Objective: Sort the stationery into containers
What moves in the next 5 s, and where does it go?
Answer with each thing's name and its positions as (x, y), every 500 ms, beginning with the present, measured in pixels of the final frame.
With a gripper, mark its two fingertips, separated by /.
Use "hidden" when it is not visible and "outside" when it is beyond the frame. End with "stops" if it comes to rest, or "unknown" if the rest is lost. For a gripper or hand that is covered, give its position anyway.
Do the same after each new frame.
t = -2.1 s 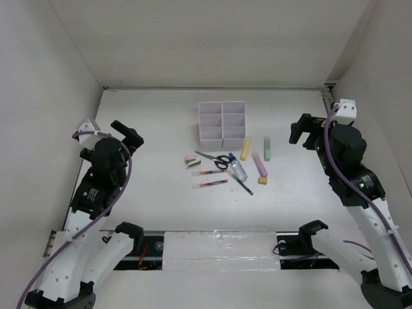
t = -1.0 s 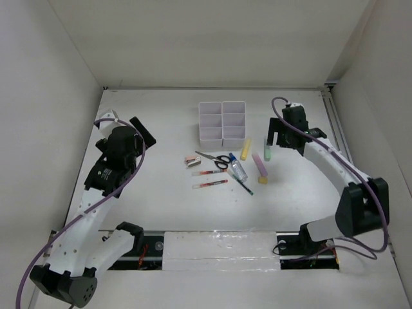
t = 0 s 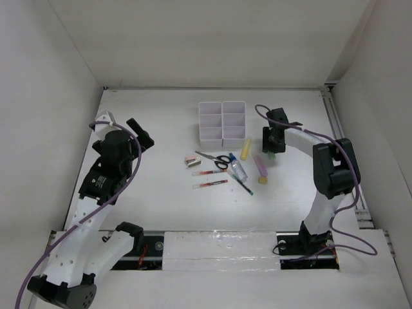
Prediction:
green highlighter: (270, 147) (266, 142) (246, 127) (212, 139) (212, 135) (208, 128) (208, 114) (213, 106) (211, 99) (212, 103) hidden
robot's left gripper: (123, 147)/(146, 133) (122, 146)/(145, 132) (174, 129)/(193, 121) (199, 123)/(211, 119) (204, 124)/(210, 122) (207, 123)/(208, 123) (208, 97)/(210, 97) (214, 94)/(216, 94) (213, 87)/(215, 87) (212, 91)/(214, 91) (204, 92)/(222, 95)
robot's right gripper: (266, 152)/(275, 152) (269, 152)/(274, 152) (242, 133)/(247, 132) (210, 145)/(214, 143) (210, 140)/(215, 137) (205, 141)/(210, 139) (224, 143)/(245, 134) (246, 156)/(267, 146) (245, 161)/(266, 151) stops

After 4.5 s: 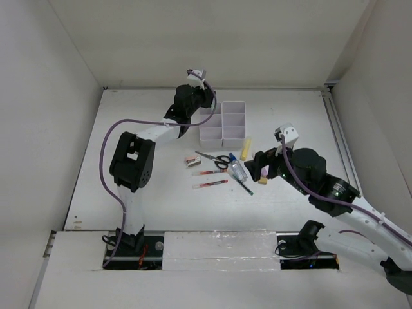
pink highlighter: (259, 165) (259, 165) (259, 165) (260, 165) (261, 165) (262, 165) (249, 159) (234, 153) (220, 147) (214, 123) (209, 103)
robot's left gripper: (212, 91)/(214, 92) (203, 92)/(222, 94) (175, 84)/(195, 77) (154, 121)/(174, 110) (151, 123)/(172, 113) (155, 124)/(175, 116) (201, 130)/(215, 129) (214, 129)/(227, 131) (219, 130)/(222, 130) (217, 109)/(219, 109) (209, 88)/(211, 88)
robot's right gripper: (245, 161)/(266, 151) (248, 159)/(270, 152) (265, 152)/(288, 153) (256, 160)/(276, 158) (257, 165)/(270, 163) (262, 166)/(268, 165) (245, 143)/(250, 142) (218, 148)/(223, 145) (215, 144)/(220, 142) (218, 144)/(239, 137) (245, 155)/(267, 148)

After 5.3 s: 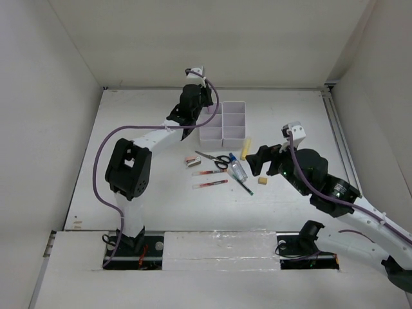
yellow highlighter: (245, 148) (245, 148) (245, 148) (245, 148) (245, 148) hidden hidden hidden (260, 136) (247, 131) (235, 133)
robot's left gripper: (207, 90)/(210, 90) (207, 90)/(209, 90) (198, 95)/(217, 94) (190, 80)/(214, 76) (176, 97)/(199, 91) (174, 103)/(198, 99) (175, 104)/(198, 100) (175, 104)/(198, 100) (193, 111)/(214, 109) (217, 114)/(233, 114) (222, 118)/(236, 117)
robot's right gripper: (247, 155)/(269, 148) (243, 158)/(265, 150) (241, 158)/(262, 151) (245, 156)/(266, 156) (240, 151)/(256, 154) (242, 153)/(255, 156) (244, 153)/(254, 155) (248, 153)/(253, 154) (259, 146)/(264, 147) (246, 144)/(251, 143) (235, 144)/(240, 142)

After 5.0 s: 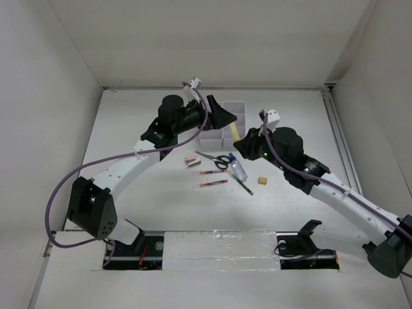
yellow highlighter: (235, 133) (228, 125) (223, 118) (218, 108) (213, 102) hidden hidden (207, 112) stops
clear bottle with blue cap: (238, 167) (238, 167) (238, 167) (238, 167) (238, 167) (238, 167) (238, 167) (238, 167) (238, 167) (238, 166) (244, 154)
robot's left gripper: (222, 118)/(236, 117) (229, 118)/(231, 118) (227, 101)/(229, 101) (215, 90)/(217, 91) (213, 87)/(215, 87) (208, 89)/(222, 91) (199, 89)/(221, 90) (173, 97)/(195, 88) (167, 134)/(188, 126) (170, 135)/(192, 128) (182, 133)/(202, 129)
robot's right gripper: (234, 143)/(239, 142) (226, 136)/(231, 134) (227, 138)/(248, 132) (251, 150)/(272, 145) (251, 153)/(272, 147) (251, 153)/(272, 148) (245, 157)/(266, 150) (236, 163)/(255, 157) (233, 168)/(249, 164) (237, 173)/(245, 171) (242, 167)/(250, 166)

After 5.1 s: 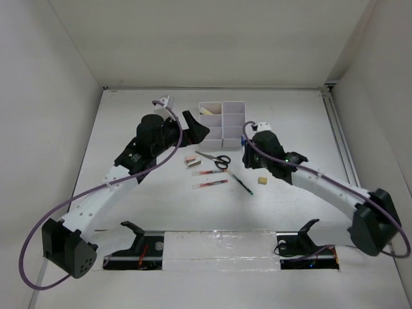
clear bottle with blue cap: (245, 150) (240, 144) (236, 140) (238, 127) hidden hidden hidden hidden (236, 111) stops
robot's left gripper: (189, 132)/(209, 130) (231, 146)/(243, 148) (241, 144)/(244, 145) (242, 109)/(247, 111) (238, 95)/(244, 97) (234, 93)/(240, 94) (225, 99)/(243, 102) (217, 76)/(241, 79) (173, 119)/(196, 113) (165, 134)/(188, 129) (165, 134)/(188, 130)
robot's right gripper: (243, 159)/(251, 158) (236, 156)/(242, 153) (231, 157)/(236, 154) (247, 155)/(265, 149) (262, 162)/(281, 158) (261, 164)/(280, 158) (259, 164)/(278, 159) (244, 173)/(262, 167) (239, 183)/(254, 180) (236, 183)/(246, 180) (237, 183)/(242, 182)

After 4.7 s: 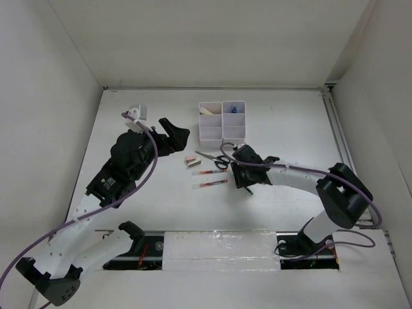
dark green pen: (240, 183) (239, 182) (239, 170) (235, 164) (231, 165) (228, 150) (223, 136) (218, 124) (216, 118) hidden (210, 127)
robot's left gripper: (166, 134)/(188, 130) (166, 134)/(188, 130) (194, 144)/(211, 145) (221, 150)/(233, 154) (226, 149)/(233, 152) (231, 145)/(232, 145) (214, 107)/(216, 107) (208, 102)/(210, 102) (209, 100)/(211, 100) (202, 104)/(219, 102) (170, 101)/(193, 92)
robot's right gripper: (236, 184)/(244, 182) (239, 182)/(239, 182) (237, 175)/(237, 175) (235, 164)/(235, 164) (228, 165)/(229, 165) (222, 167)/(238, 159) (243, 166)/(261, 159) (246, 174)/(264, 167) (247, 175)/(264, 168) (241, 178)/(257, 170) (212, 187)/(227, 174)

